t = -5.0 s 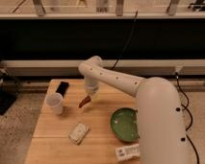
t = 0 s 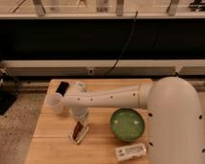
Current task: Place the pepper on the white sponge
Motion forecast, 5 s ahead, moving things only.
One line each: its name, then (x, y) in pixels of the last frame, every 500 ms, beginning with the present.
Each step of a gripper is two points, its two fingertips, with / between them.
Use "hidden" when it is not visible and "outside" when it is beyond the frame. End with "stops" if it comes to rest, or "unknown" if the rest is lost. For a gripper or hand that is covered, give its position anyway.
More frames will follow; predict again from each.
dark red pepper: (78, 130) (78, 131) (78, 131) (78, 131) (78, 132) (78, 132) (78, 133) (78, 133) stops
robot's right gripper: (83, 128)/(81, 127) (83, 128)/(81, 127) (83, 129)/(80, 128) (83, 129)/(80, 128) (83, 130)/(78, 128) (87, 131)/(75, 127) (83, 130)/(78, 129) (82, 130)/(78, 129) stops

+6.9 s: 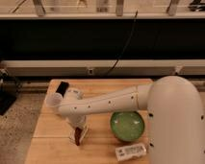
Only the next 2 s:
dark red pepper: (78, 135) (77, 135) (78, 135) (80, 135) (91, 136)
robot's right gripper: (80, 131)/(78, 131) (82, 132)/(74, 131) (88, 131)/(67, 130) (90, 131)/(67, 130) (90, 131)/(68, 129)

